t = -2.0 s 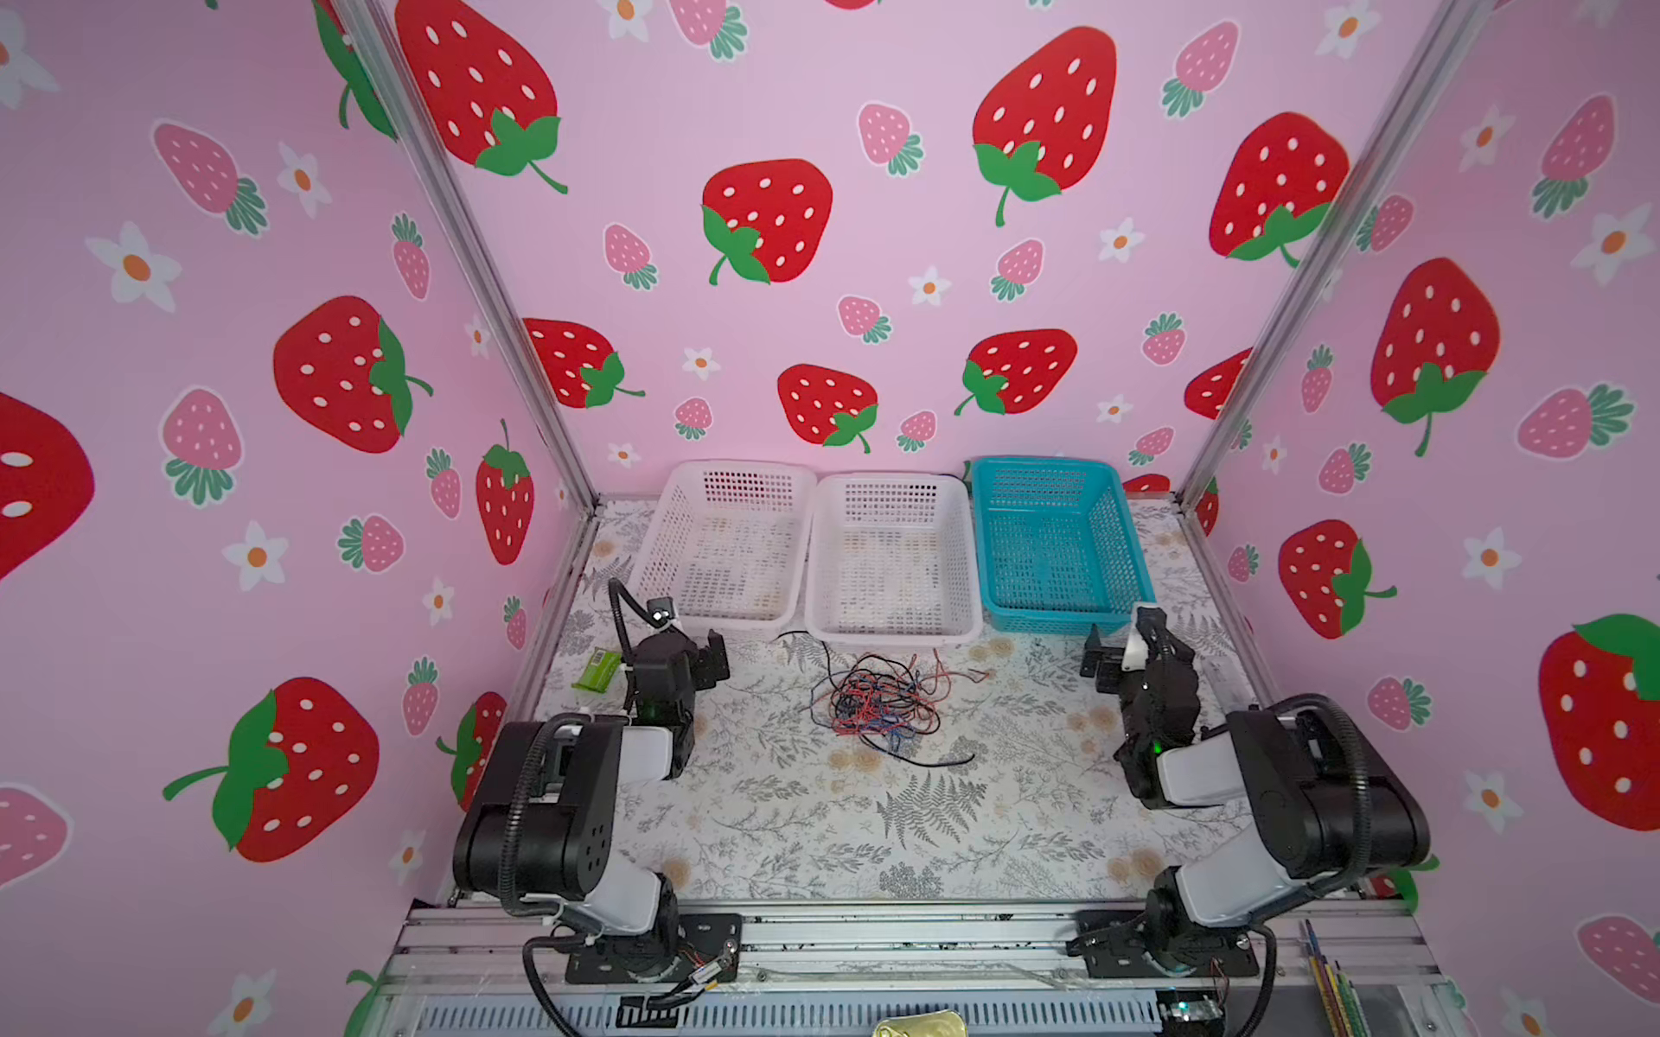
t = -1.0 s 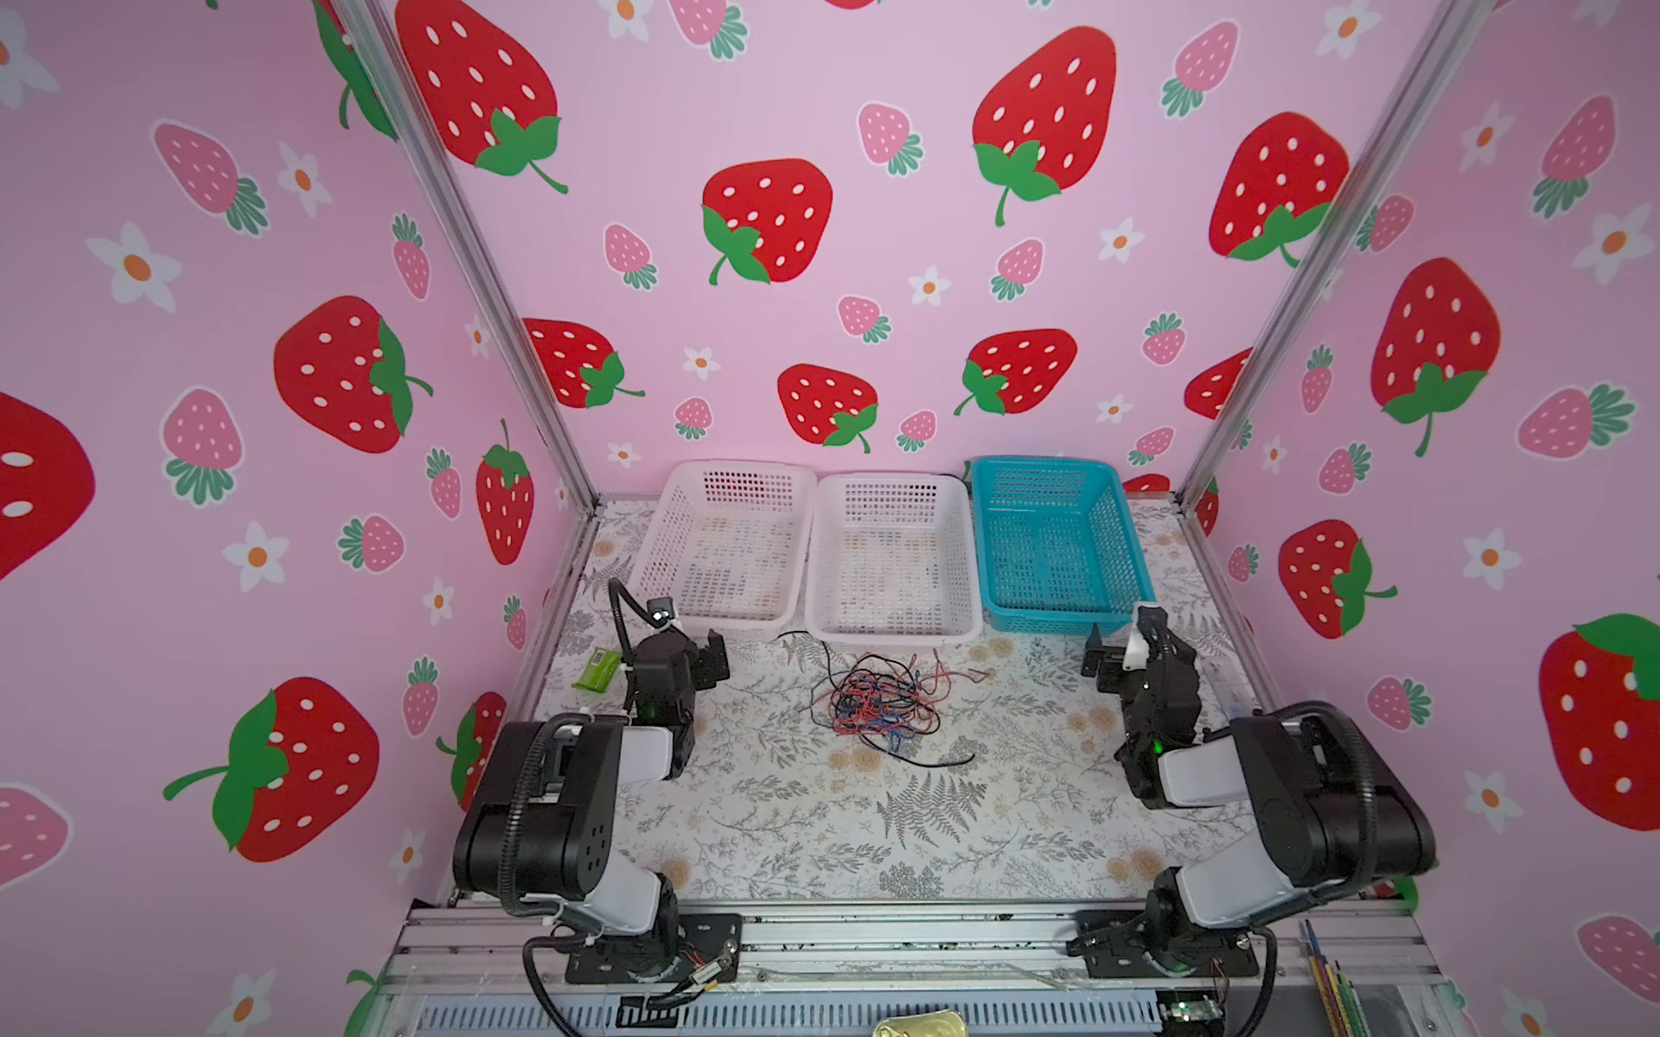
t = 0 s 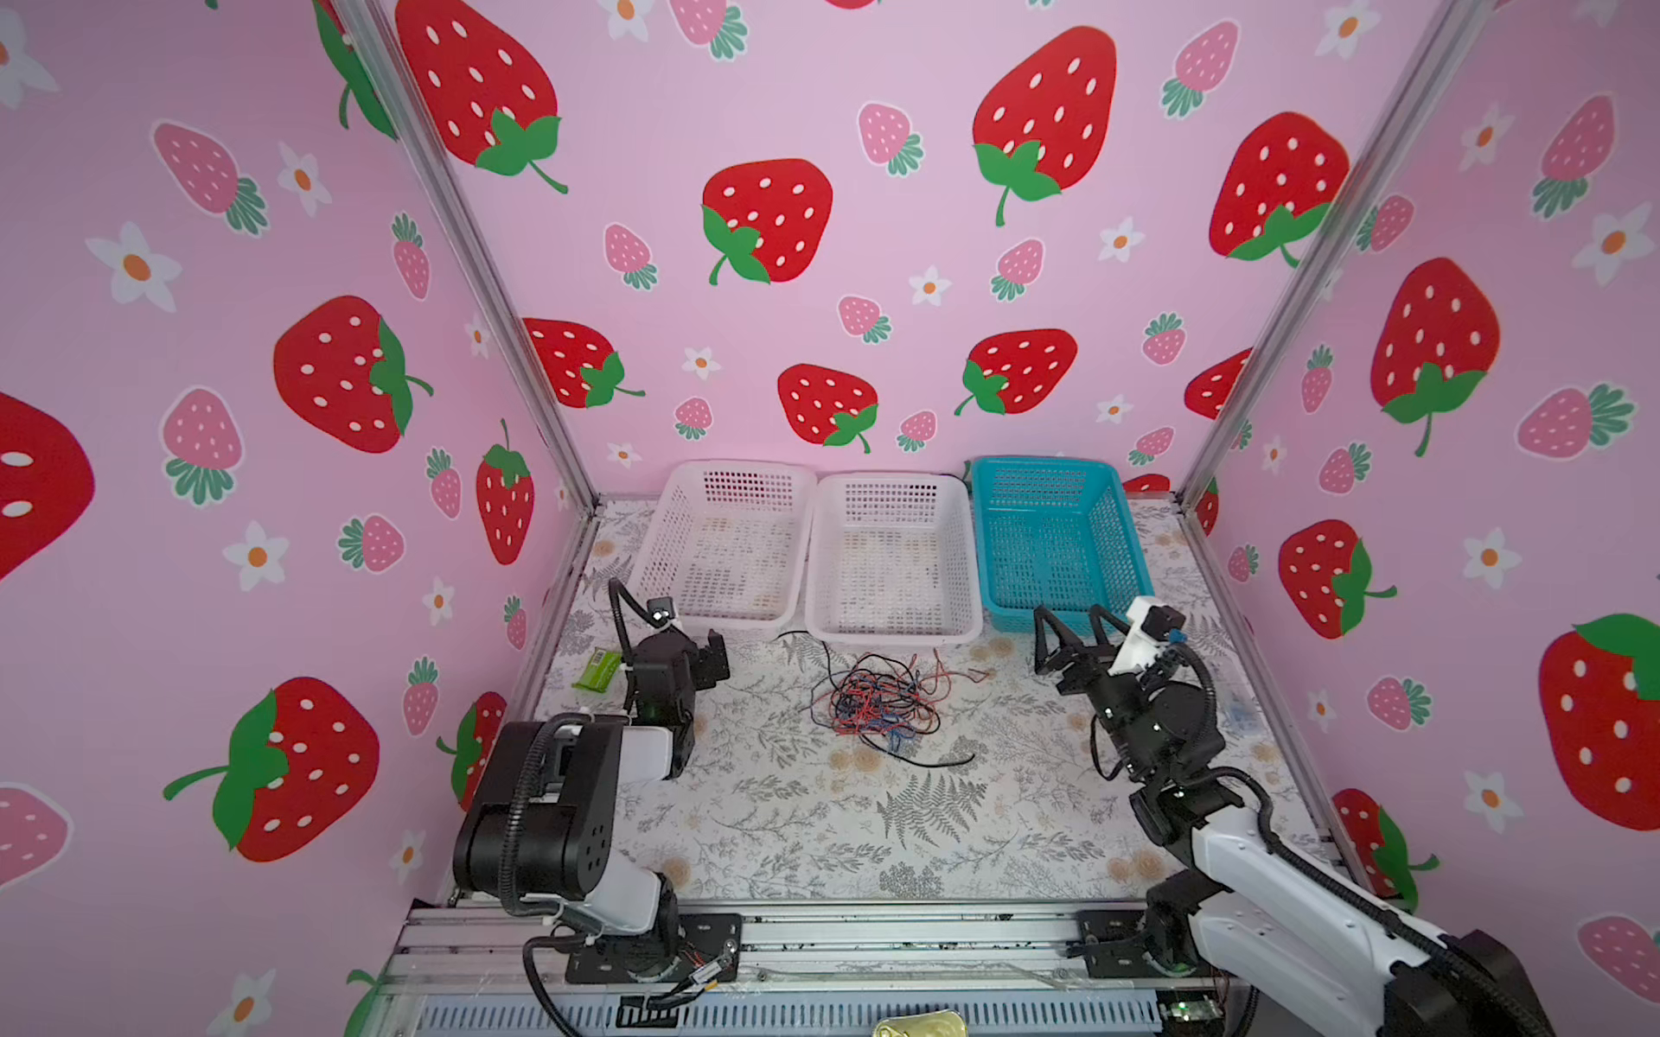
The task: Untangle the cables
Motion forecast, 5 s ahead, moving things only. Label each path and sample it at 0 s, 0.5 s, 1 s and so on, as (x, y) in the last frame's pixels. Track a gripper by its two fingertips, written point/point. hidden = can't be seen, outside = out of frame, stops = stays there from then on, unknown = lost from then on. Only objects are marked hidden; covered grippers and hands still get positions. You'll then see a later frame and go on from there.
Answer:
thin red cable: (923, 687) (923, 687) (923, 687) (923, 687) (914, 691) (897, 697) (888, 701) (879, 705) (870, 713) (858, 724) (856, 726)
thin blue cable: (879, 710) (879, 710) (879, 710) (879, 710) (879, 710) (879, 710) (877, 716) (874, 721) (867, 729) (858, 739) (856, 741)
robot's left gripper: (649, 642)/(708, 633) (643, 634)/(706, 623) (653, 633)/(716, 615) (666, 650)/(727, 624) (691, 659)/(756, 647) (721, 674)/(785, 667) (736, 721)/(795, 706) (764, 733)/(816, 713) (789, 738)/(822, 722) (803, 733)/(818, 726) (811, 729)/(812, 729)
robot's right gripper: (1039, 608)/(1086, 610) (1004, 619)/(1052, 621) (966, 648)/(1016, 643) (915, 665)/(953, 651) (870, 698)/(905, 682) (861, 693)/(890, 680) (861, 698)/(870, 694) (872, 706)/(873, 706) (868, 717)/(869, 716) stops

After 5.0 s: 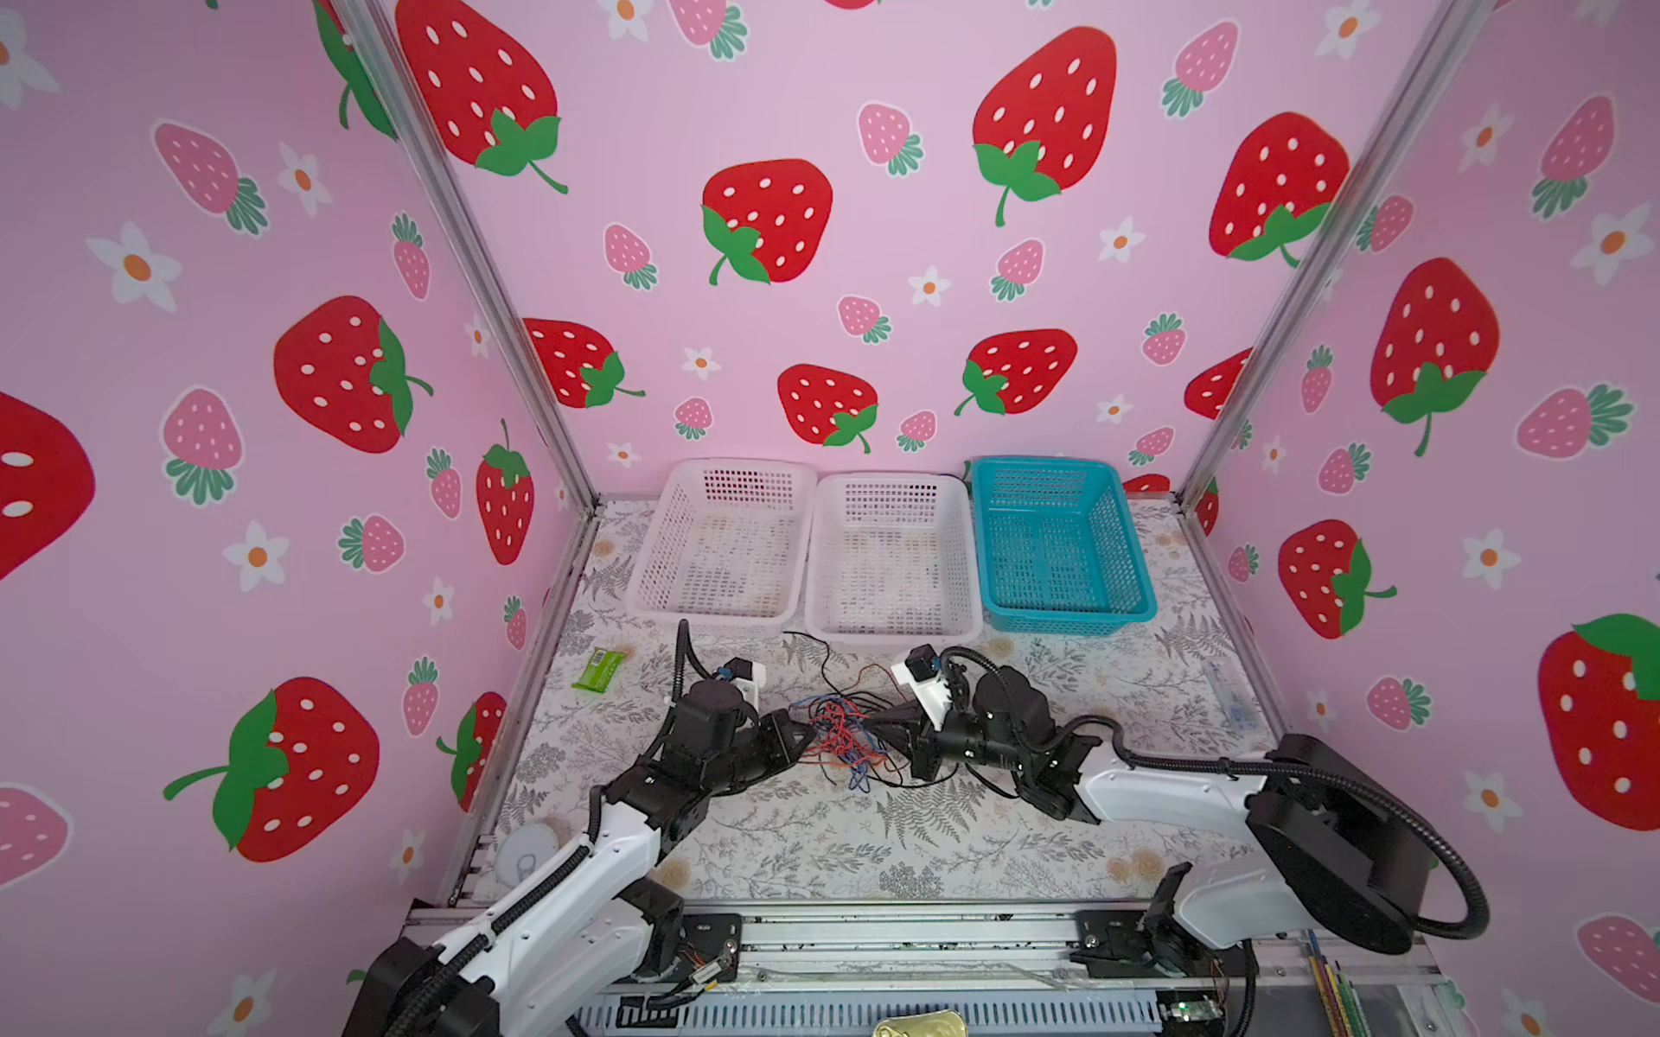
tangle of black and red cables: (864, 718) (872, 714) (874, 713) (874, 713) (874, 713) (874, 713) (873, 718) (878, 731) (882, 747) stops
robot's left gripper: (811, 729)/(812, 729) (802, 733)/(803, 733) (796, 729)/(818, 719) (794, 737)/(825, 720) (812, 745)/(836, 729) (824, 733)/(827, 731) (793, 721)/(794, 720) (790, 687)/(791, 686) (819, 683)/(820, 683) (821, 667)/(822, 667) (825, 648)/(825, 648)
robot's right gripper: (864, 725)/(864, 724) (884, 704)/(884, 704) (883, 709)/(883, 709) (885, 707)/(886, 706) (879, 715)/(879, 714) (875, 720)/(876, 719) (903, 691)/(904, 691) (908, 695)/(916, 690) (883, 711)/(901, 697) (871, 722)/(892, 705) (857, 774)/(876, 746)

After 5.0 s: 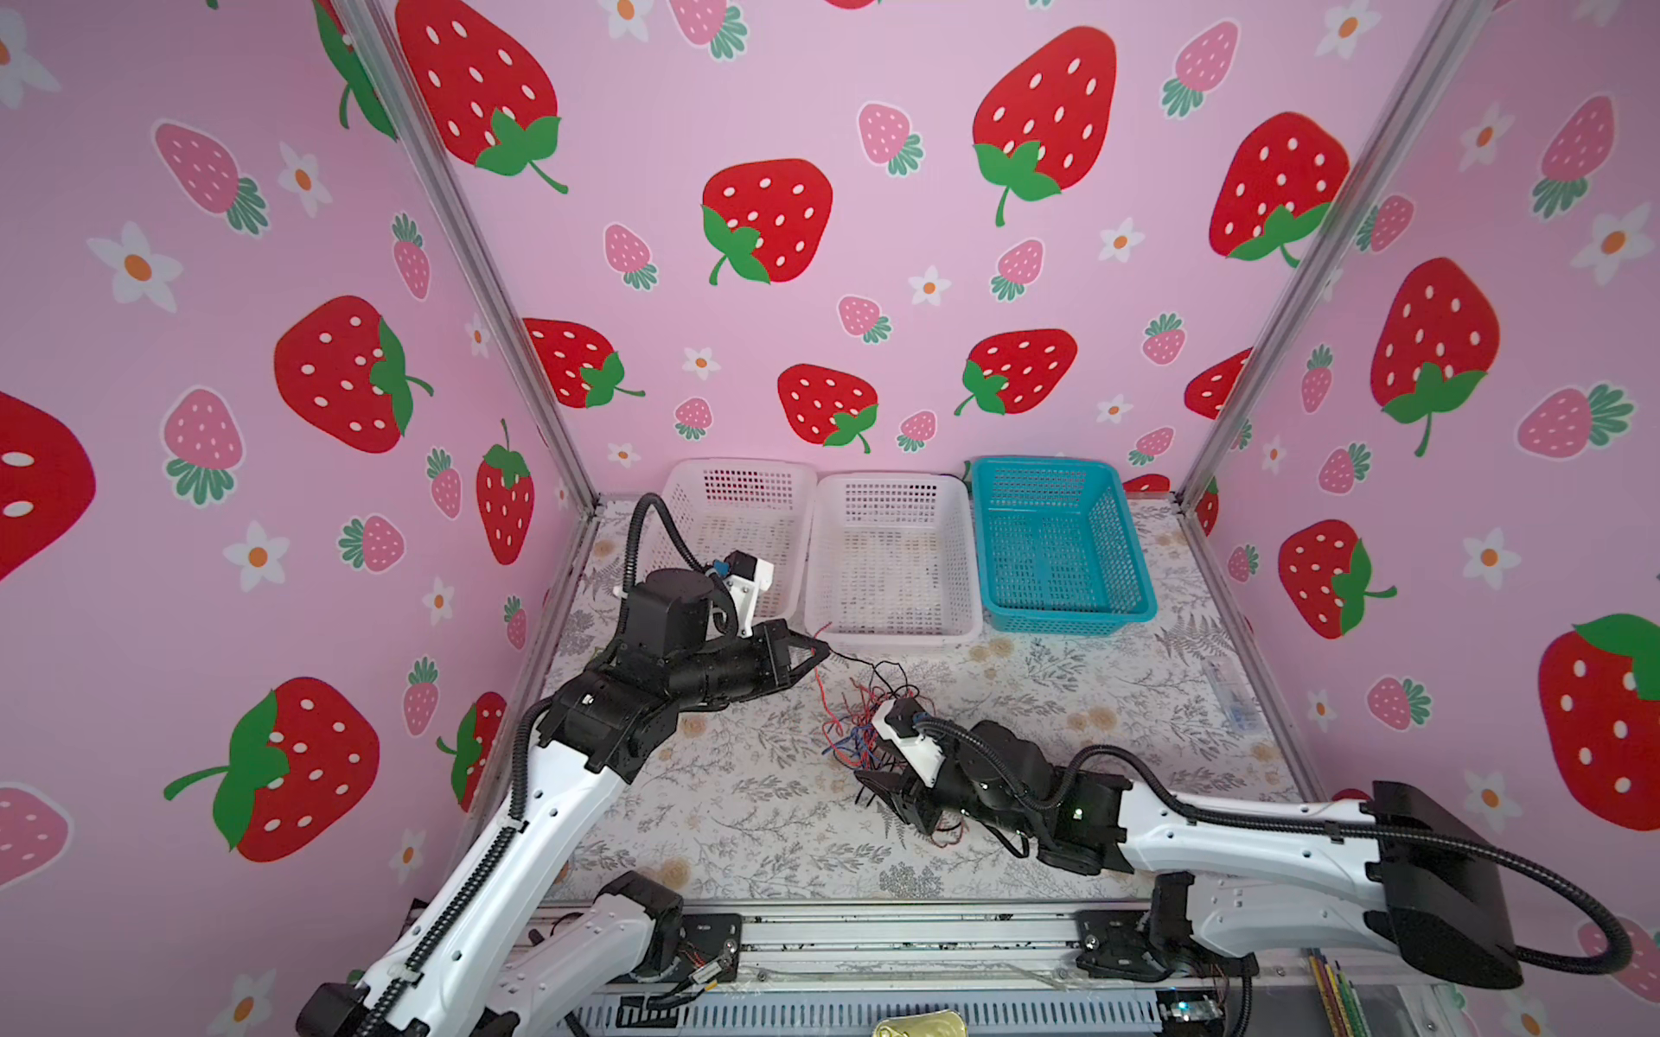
thin red cable: (871, 726) (877, 716) (884, 716) (884, 718) (903, 669) (922, 625) (939, 600) (956, 575) (982, 557) (1038, 570) (1058, 573)
robot's left gripper: (825, 648)/(825, 648) (825, 646)/(825, 646) (825, 647)/(825, 646) (822, 648)/(823, 648) (806, 650)/(828, 641) (780, 677)/(809, 670) (751, 671)/(796, 667) (693, 680)/(761, 672) (690, 687)/(757, 679) stops
robot's right gripper: (857, 774)/(876, 746) (848, 756)/(861, 739) (829, 754)/(844, 735) (836, 749)/(837, 748) (847, 748)/(847, 748) (885, 686)/(885, 685) (909, 622)/(910, 622) (937, 570)/(937, 570) (951, 546)/(952, 546) (1039, 509)/(1039, 509) (1046, 509)/(1052, 511)

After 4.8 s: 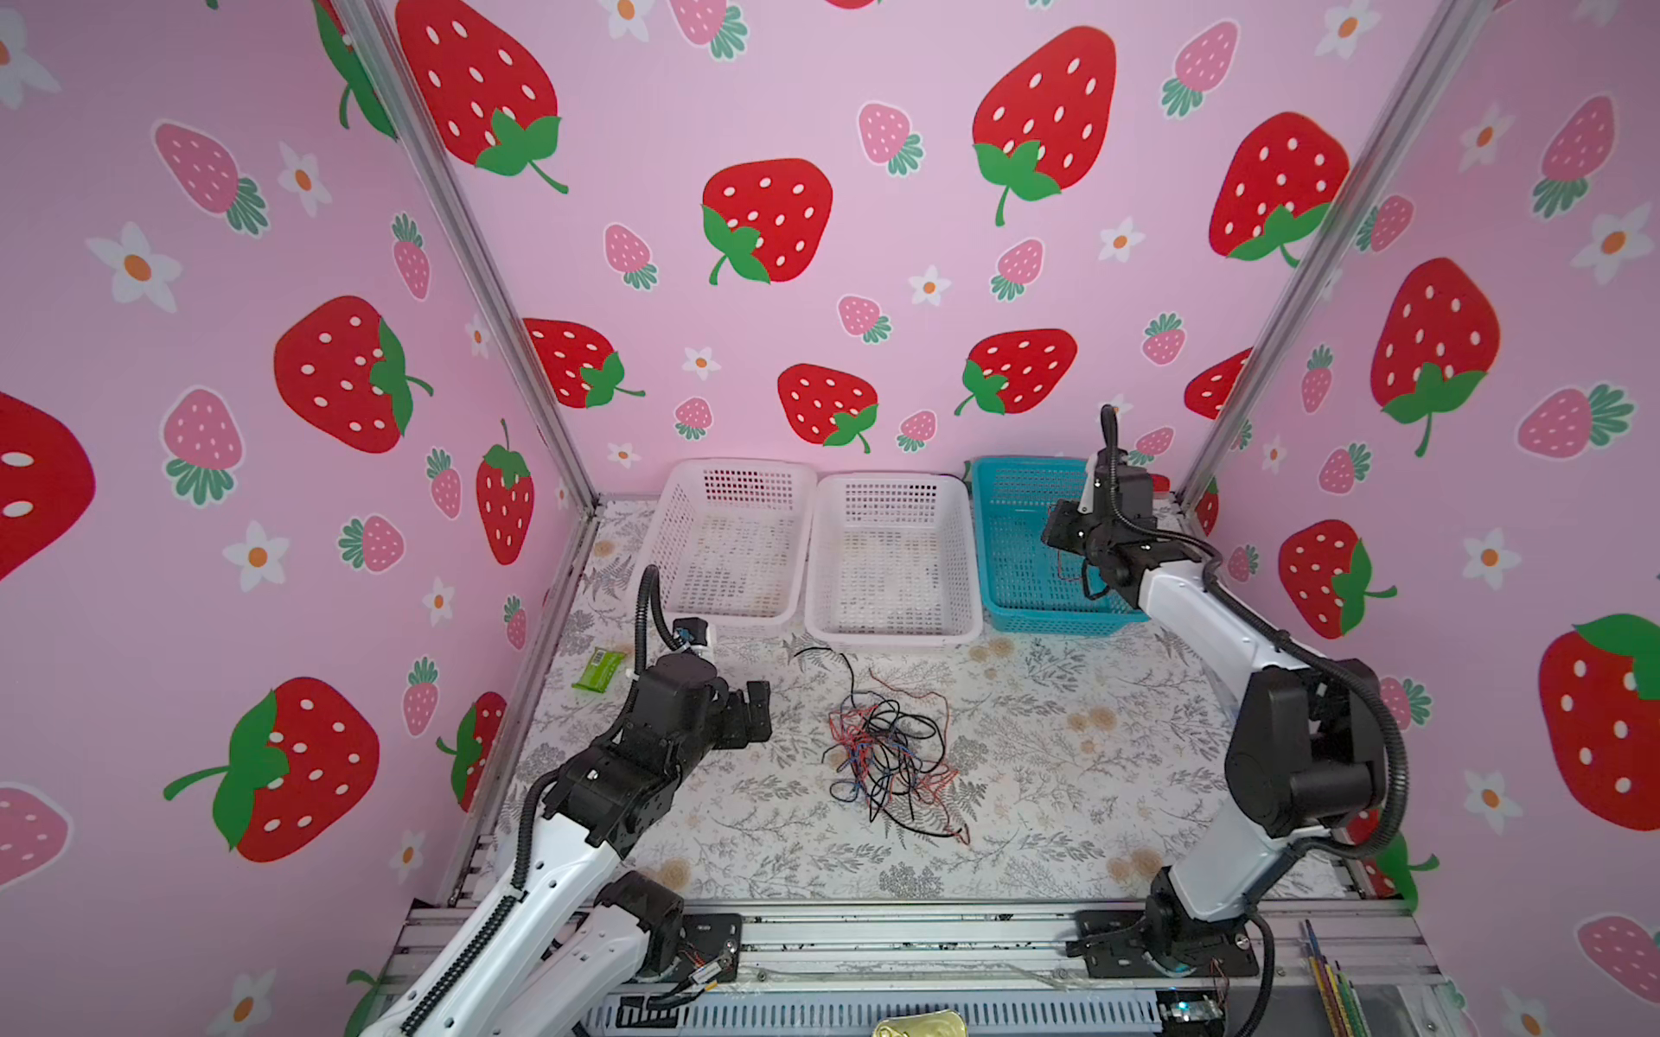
thin blue cable: (882, 757) (882, 757) (882, 757) (882, 757) (881, 755) (869, 730) (860, 680) (879, 657) (900, 644) (912, 635) (933, 619)
thin red cable: (864, 736) (864, 736) (864, 736) (864, 736) (864, 738) (863, 735) (860, 723) (861, 719) (867, 715) (874, 710) (887, 708)
robot's left gripper: (698, 690)/(765, 686) (698, 690)/(766, 687) (706, 695)/(773, 694) (732, 699)/(796, 700) (763, 717)/(824, 718) (801, 748)/(850, 743) (837, 748)/(850, 747) (844, 749)/(846, 749) (848, 744)/(869, 746) (826, 729)/(857, 736) (822, 728)/(856, 734)
robot's right gripper: (1055, 515)/(1055, 515) (1038, 505)/(1059, 512) (946, 601)/(971, 599) (904, 747)/(923, 733) (899, 757)/(903, 754) (893, 727)/(894, 727) (904, 696)/(904, 695) (970, 649)/(971, 649) (976, 642)/(977, 642) (998, 649)/(998, 649) (1020, 634)/(1020, 634)

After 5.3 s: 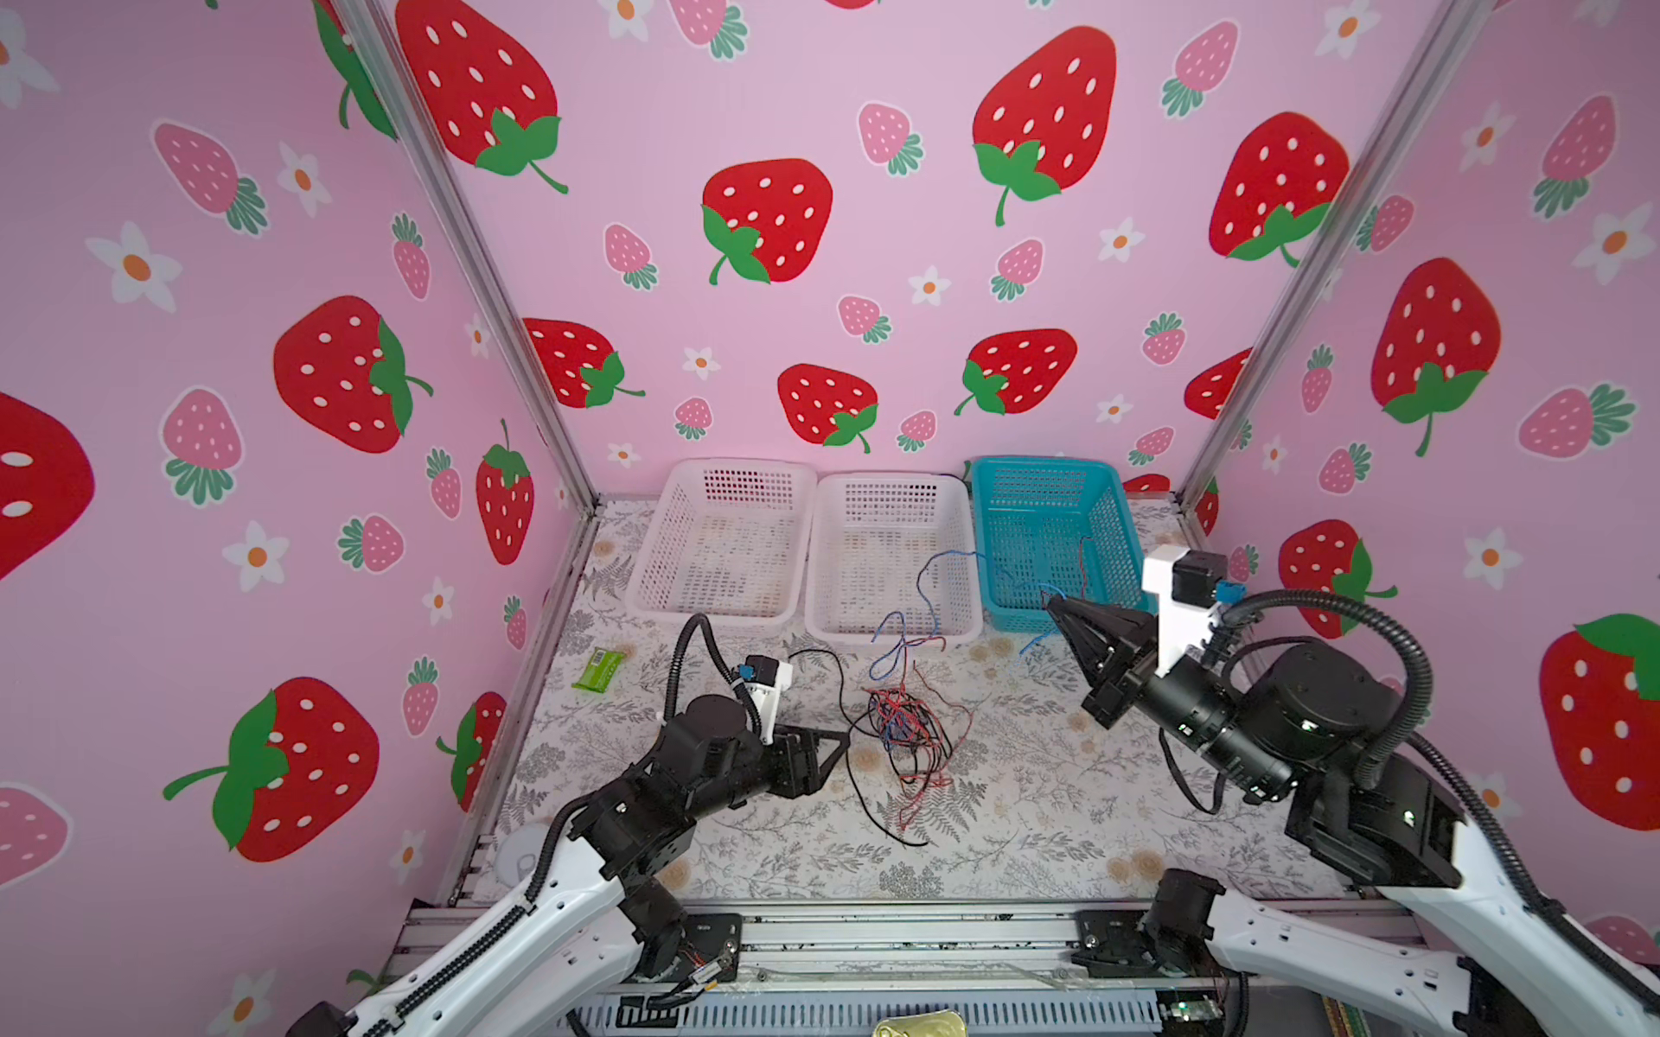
tangle of black and red cables: (900, 734) (906, 735) (906, 743) (902, 754) (897, 765) (893, 770) (887, 770) stops
thin blue cable: (952, 596) (941, 590) (930, 593) (926, 590) (923, 587) (916, 597) (918, 613) stops
thin red cable: (900, 705) (904, 702) (897, 705) (879, 706) (862, 707) (846, 708) (843, 705) (840, 705) (834, 708) (828, 710) (815, 702)
robot's left gripper: (813, 732)/(846, 737) (829, 709)/(859, 717) (852, 695)/(879, 704) (869, 694)/(890, 703) (879, 696)/(880, 696) (859, 694)/(861, 695) (854, 691)/(855, 691) (838, 689)/(839, 689) (835, 692)/(837, 692) (825, 692)/(826, 692) (813, 677)/(814, 677)
robot's right gripper: (1046, 601)/(1047, 601) (1030, 577)/(1030, 577) (1020, 589)/(1020, 588) (1034, 600)/(1034, 599) (1042, 600)/(1043, 599) (1025, 609)/(1026, 609) (1025, 621)/(1026, 621) (1039, 622)/(1039, 622) (988, 645)/(988, 644) (996, 636)/(997, 636) (1014, 638)/(1014, 638)

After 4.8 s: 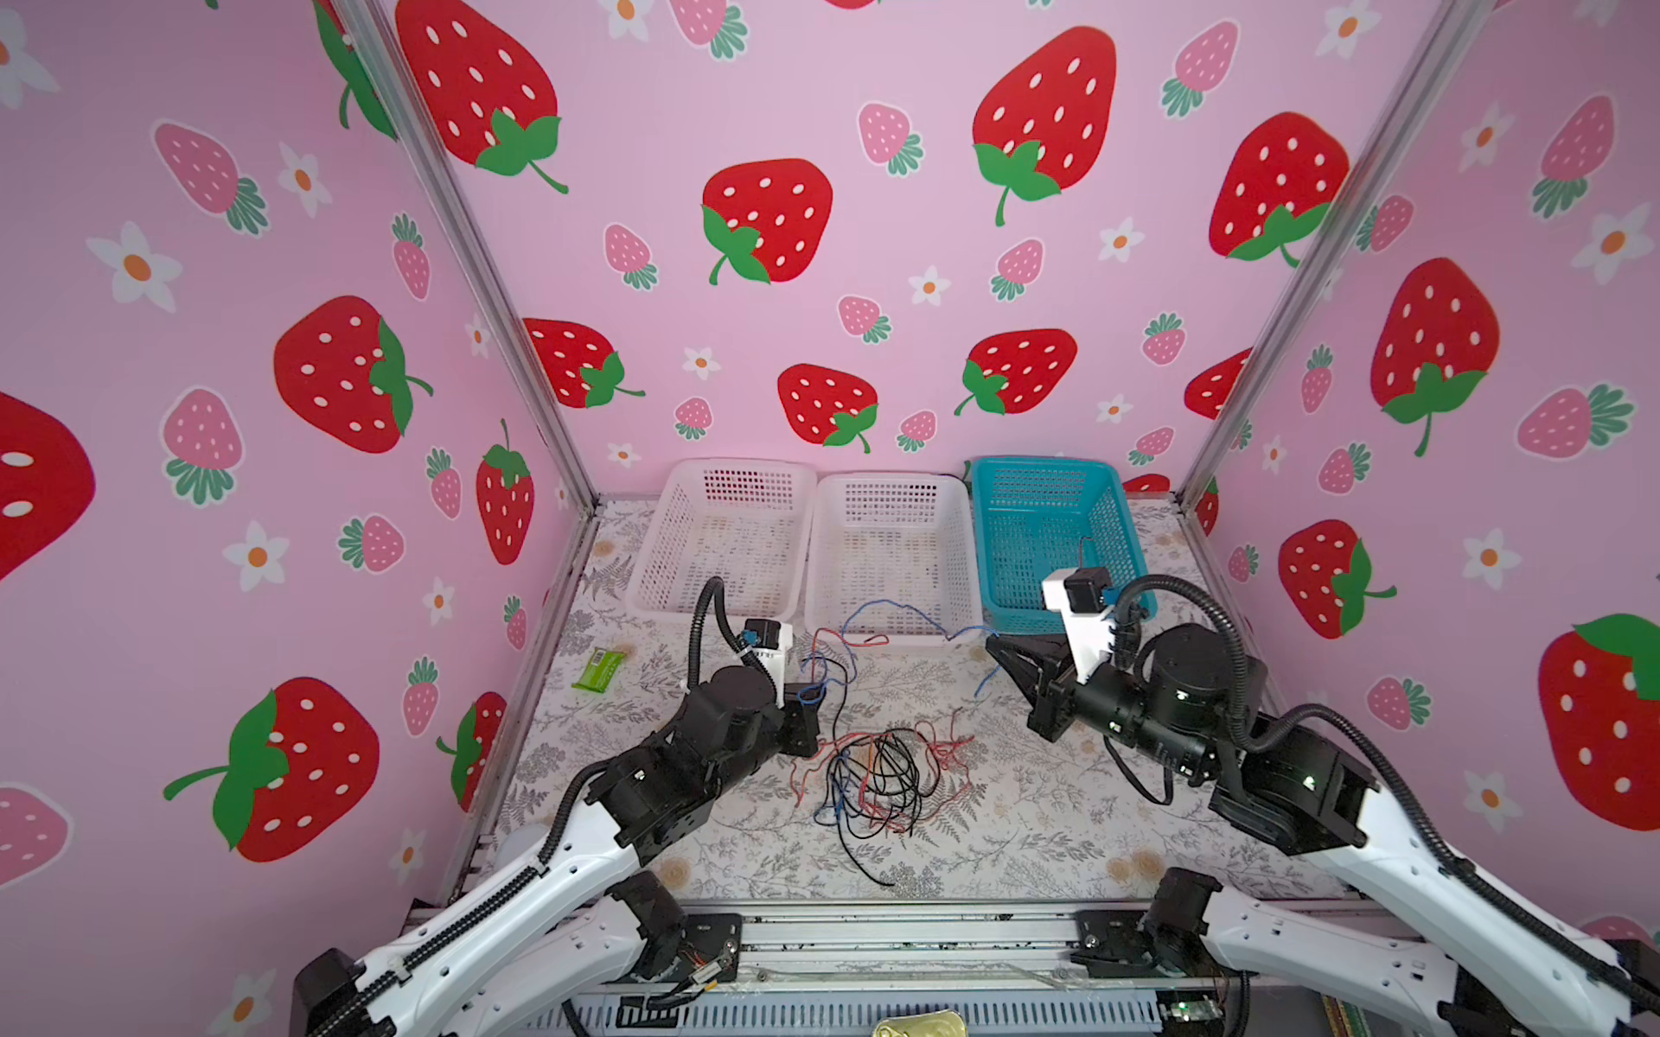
thin blue cable: (897, 633) (931, 601) (933, 577) (892, 557) (841, 563) (790, 569) (739, 576) stops
thin red cable: (822, 705) (801, 695) (793, 705) (788, 721) (787, 723) stops
robot's left gripper: (820, 686)/(821, 686) (790, 681)/(791, 681) (776, 680)/(777, 680) (772, 694)/(774, 694) (769, 700)/(770, 701) (756, 694)/(758, 694) stops
robot's right gripper: (991, 641)/(991, 640) (1045, 622)/(1046, 622) (1051, 598)/(1052, 597) (959, 536)/(960, 536) (844, 512)/(845, 511) (782, 517)/(782, 517) (780, 556)/(784, 554) (772, 549)/(785, 544) (797, 560)/(815, 551) (795, 577)/(816, 567) (793, 575)/(805, 569)

